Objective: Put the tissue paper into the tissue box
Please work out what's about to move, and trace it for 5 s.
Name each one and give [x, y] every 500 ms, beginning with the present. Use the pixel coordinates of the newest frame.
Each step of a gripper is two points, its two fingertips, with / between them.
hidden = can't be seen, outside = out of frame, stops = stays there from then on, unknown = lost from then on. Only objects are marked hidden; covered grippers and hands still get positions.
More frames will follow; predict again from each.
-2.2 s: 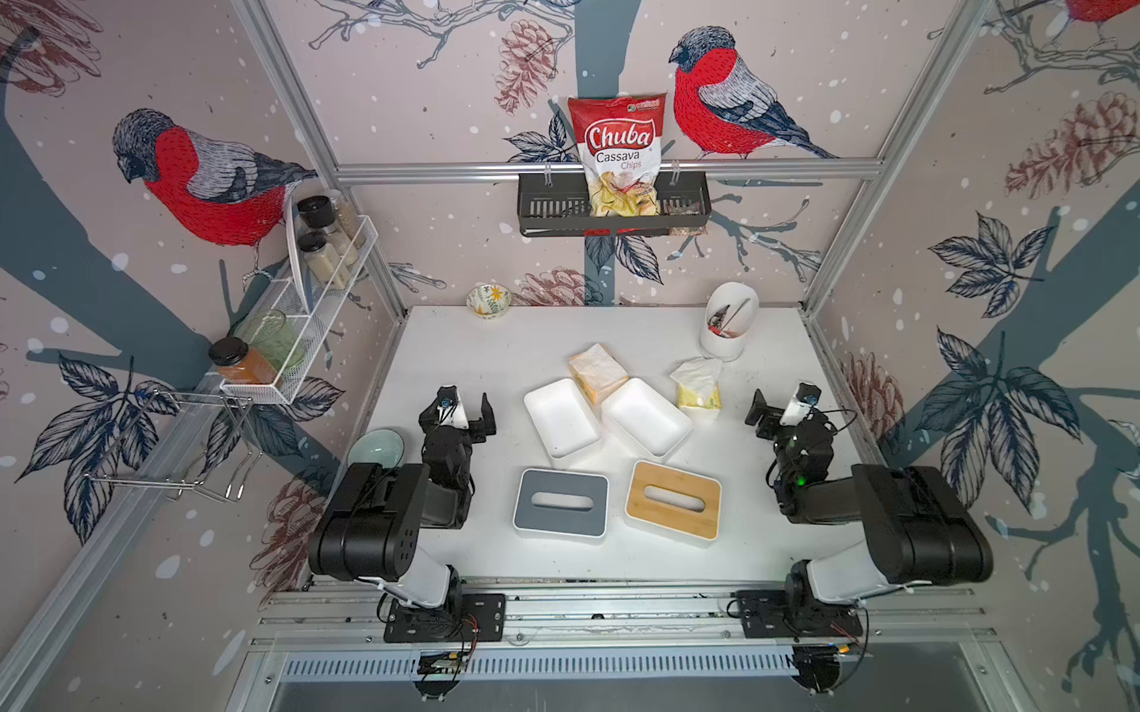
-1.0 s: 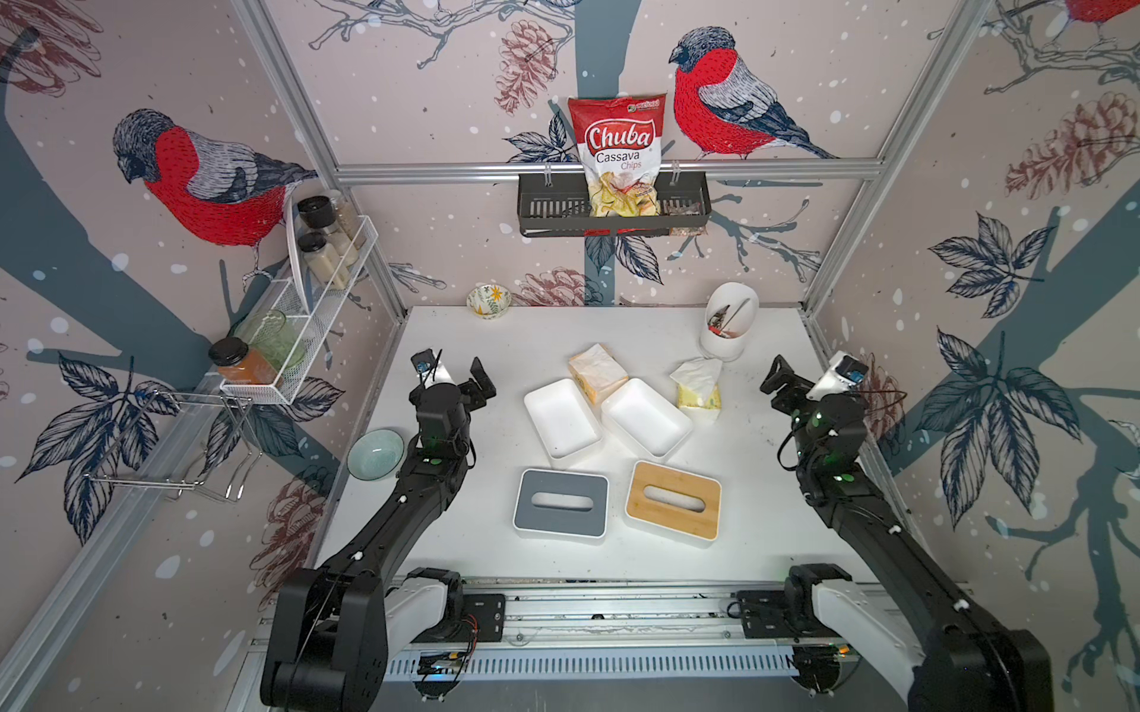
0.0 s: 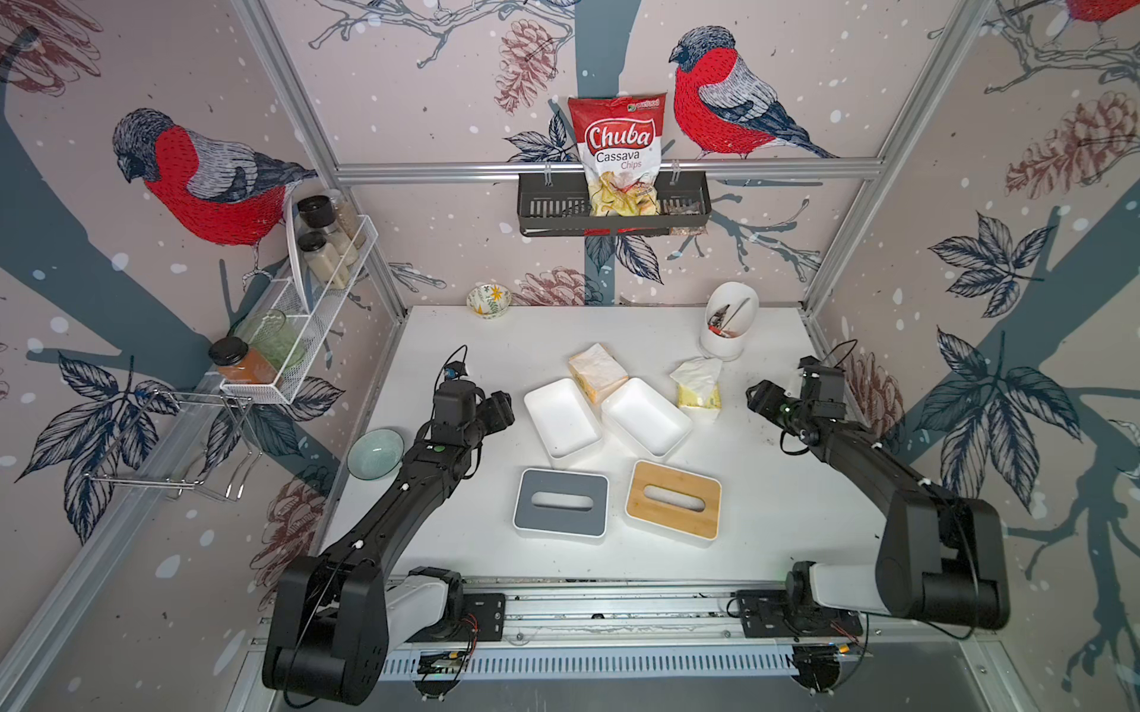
yellow tissue pack: [698, 388] [697, 388] [693, 386] [693, 386] [693, 386] [694, 386] [688, 388] [670, 394] [652, 399] [644, 407] [639, 411]
robot's left gripper: [481, 407]/[508, 397] [485, 408]/[511, 398] [485, 408]/[511, 399] [485, 408]/[511, 399] [486, 410]/[513, 400] [488, 413]/[514, 404] [489, 416]/[515, 407] [492, 421]/[517, 412] stops
robot's right gripper: [748, 392]/[772, 407] [723, 397]/[741, 406] [707, 397]/[721, 402] [705, 389]/[725, 396] [701, 395]/[717, 400] [704, 397]/[708, 398] [715, 387]/[717, 387] [698, 375]/[700, 375] [676, 400]/[678, 399] [669, 411]/[670, 411] [663, 417]/[664, 417]

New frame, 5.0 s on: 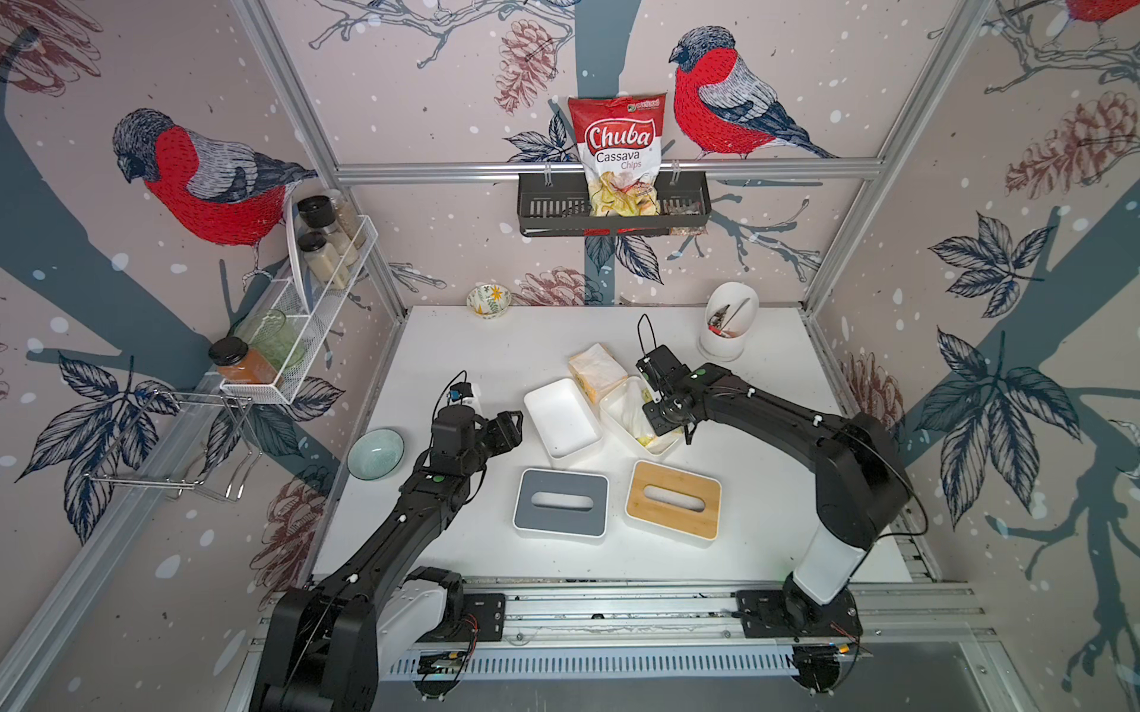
yellow tissue pack: [639, 411] [639, 412] [640, 413] [641, 413] [642, 412] [645, 409] [674, 400] [692, 396] [702, 395] stops
white tissue box base: [643, 418] [641, 418] [642, 418] [643, 417] [643, 416] [647, 412] [676, 403] [693, 399] [702, 399] stops
robot's left gripper: [496, 423]/[521, 414] [501, 423]/[518, 417] [502, 422]/[519, 415] [503, 421]/[520, 415] [503, 420]/[520, 413] [503, 420]/[520, 413] [503, 419]/[520, 412] [505, 412]/[523, 405] [520, 376]/[540, 367] [551, 355]/[565, 350] [562, 363]/[576, 359]
robot's right gripper: [663, 417]/[664, 417] [656, 418]/[668, 412] [649, 413]/[660, 407] [670, 397]/[688, 393] [661, 404]/[676, 400] [667, 406]/[673, 404] [692, 408]/[697, 407] [728, 402]/[744, 401] [726, 389]/[750, 390] stops

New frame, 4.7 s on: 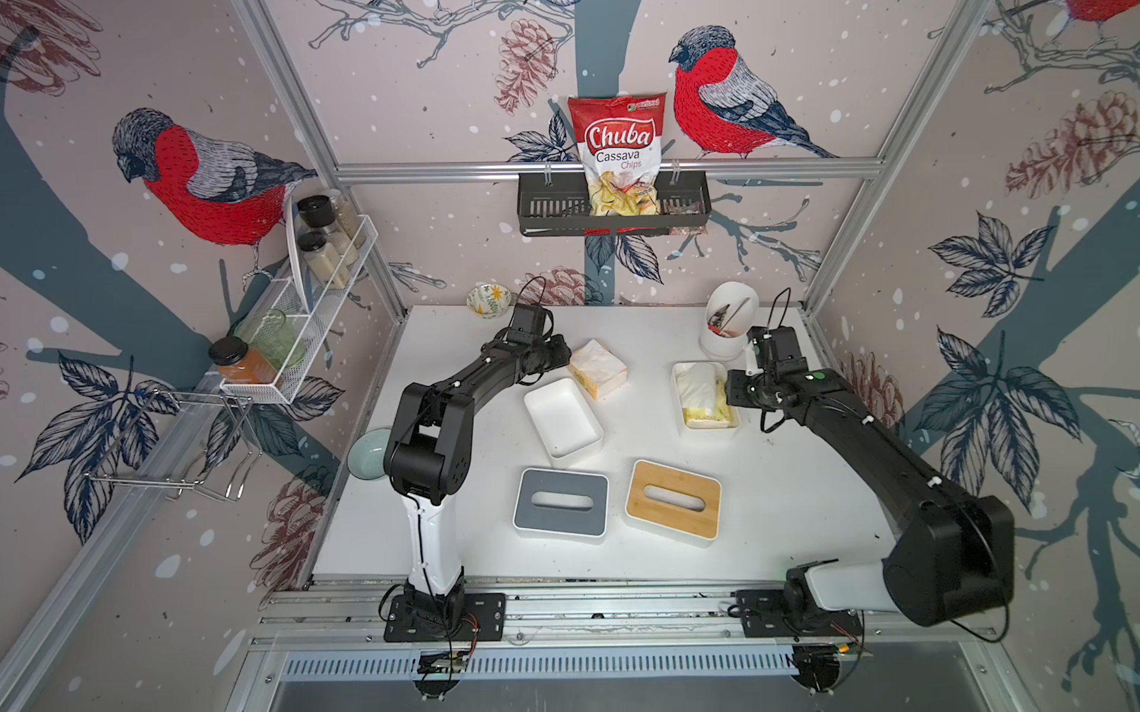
robot's left gripper: [559, 356]/[571, 352] [568, 362]/[582, 357] [570, 364]/[583, 360] [578, 360]/[580, 359] [588, 346]/[588, 346] [585, 340]/[585, 340] [594, 340]/[595, 340] [578, 369]/[596, 364] [567, 355]/[591, 350] [548, 366]/[572, 360] [561, 370]/[577, 366]

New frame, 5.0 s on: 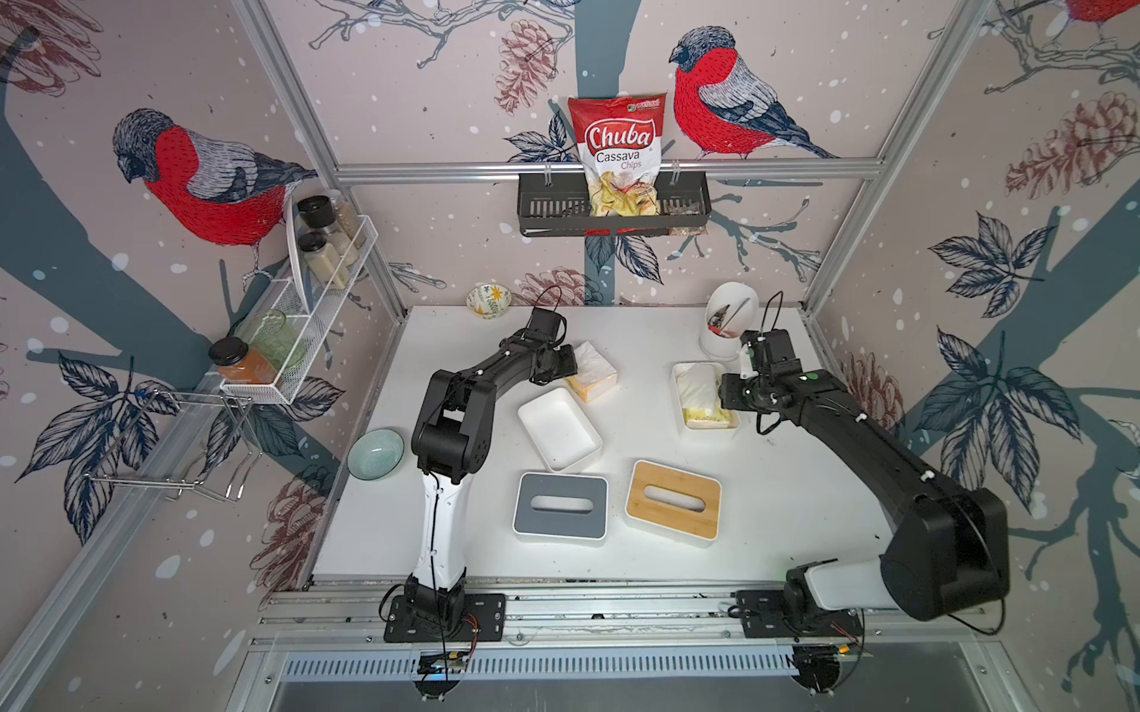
orange tissue pack: [590, 372] [598, 370] [598, 363] [587, 368] [575, 392] [570, 417] [576, 418] stops
white tissue box base: [559, 431] [559, 431] [559, 431] [559, 431] [561, 431] [564, 431] [572, 425] [581, 419] stops
robot's left gripper: [562, 370]/[577, 366] [575, 363]/[575, 363] [585, 344]/[585, 344] [579, 354]/[579, 354] [561, 382]/[561, 382] [557, 400]/[557, 400] [557, 427]/[557, 427] [562, 411]/[562, 411] [555, 394]/[564, 390] [535, 395]/[568, 384] [507, 427]/[536, 415]
robot's right gripper: [719, 393]/[742, 394] [718, 392]/[741, 394] [717, 392]/[741, 393] [716, 392]/[739, 394] [712, 395]/[735, 396] [710, 397]/[733, 397] [709, 397]/[732, 397] [709, 398]/[732, 398] [698, 401]/[721, 400] [644, 423]/[685, 409] [599, 469]/[635, 439]

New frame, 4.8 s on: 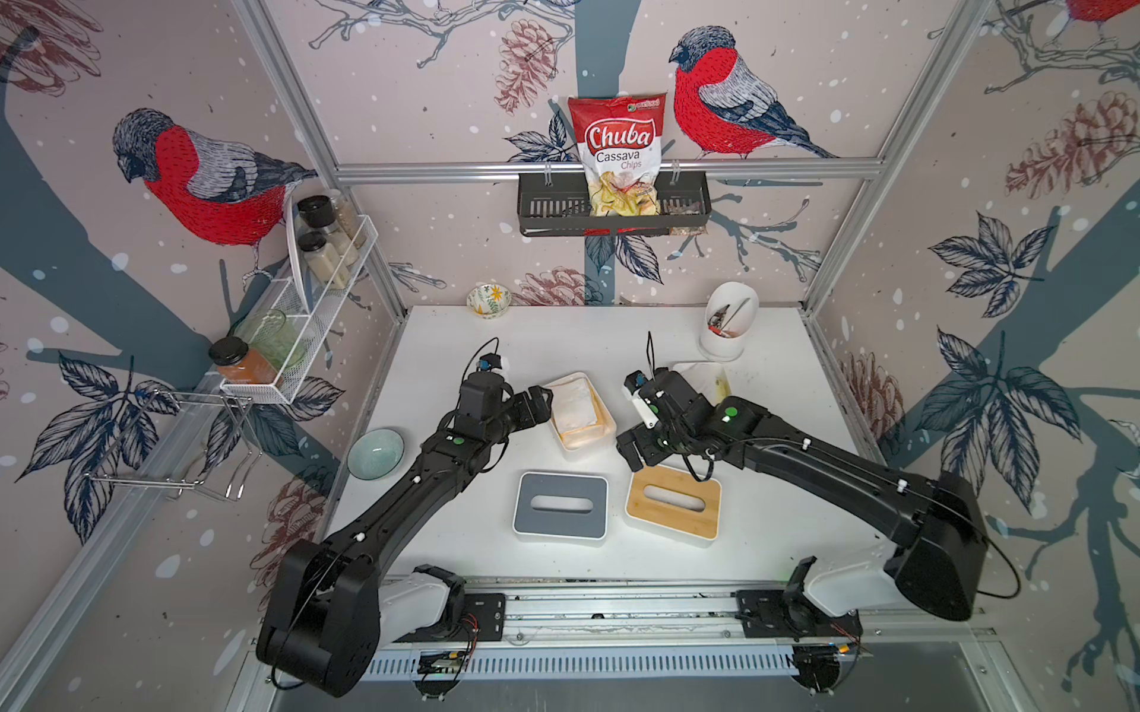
grey slotted lid: [561, 506] [561, 506] [561, 506] [561, 500] [560, 494] [558, 481] [580, 437] [590, 403] [582, 393] [579, 401] [581, 406]
robot's left gripper: [518, 404]/[550, 394] [509, 434]/[535, 421] [508, 435]/[527, 424] [506, 436]/[522, 426] [506, 435]/[519, 427] [505, 430]/[517, 423] [499, 411]/[512, 405] [498, 418]/[511, 411] stops
robot's right gripper: [618, 449]/[657, 426] [575, 497]/[607, 462] [556, 506]/[584, 468] [550, 505]/[575, 473] [559, 485]/[574, 468] [559, 475]/[573, 460] [576, 441]/[591, 428] [598, 380]/[617, 373] [582, 386]/[601, 379] [583, 393]/[602, 386] [583, 402]/[602, 394]

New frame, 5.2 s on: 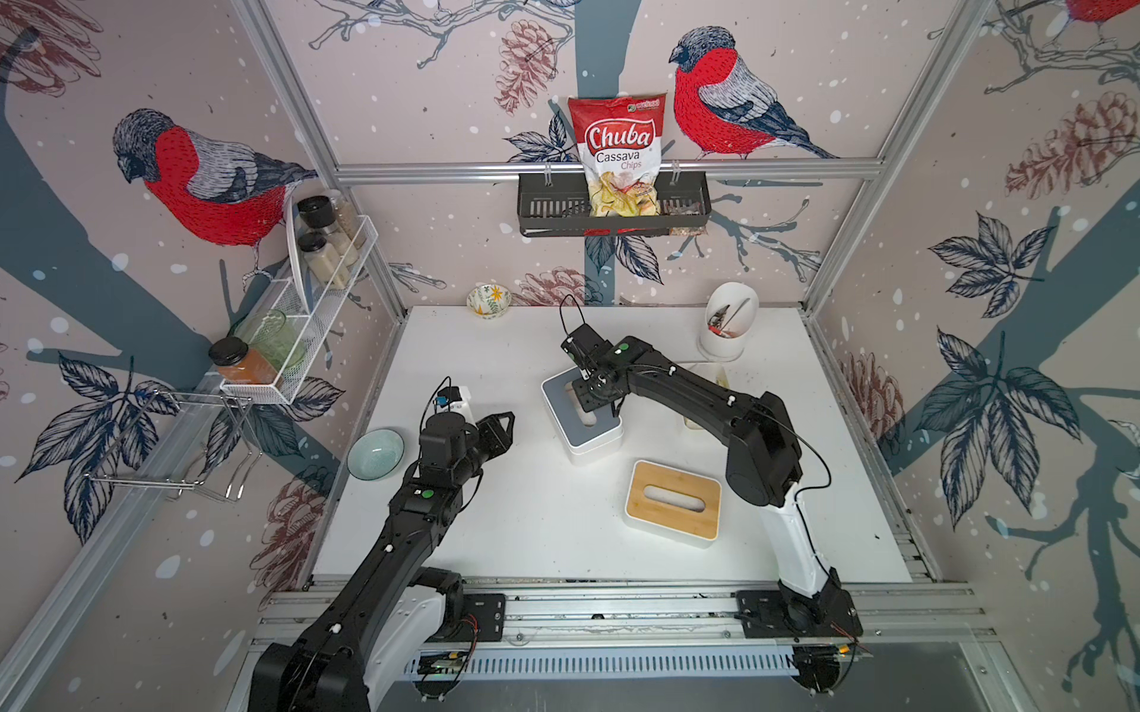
robot's left gripper: [500, 421]/[512, 415] [500, 421]/[513, 415] [501, 423]/[514, 416] [501, 423]/[514, 417] [501, 423]/[513, 417] [501, 424]/[513, 417] [501, 424]/[513, 417] [500, 423]/[513, 417] [501, 422]/[513, 415] [505, 401]/[520, 394] [513, 397]/[536, 385]
robot's right gripper: [584, 400]/[603, 392] [593, 396]/[612, 389] [592, 398]/[611, 391] [593, 402]/[611, 394] [596, 410]/[615, 401] [593, 409]/[611, 402] [585, 395]/[604, 388] [584, 398]/[603, 391] [573, 398]/[609, 386] [599, 394]/[643, 382] [616, 398]/[659, 390]

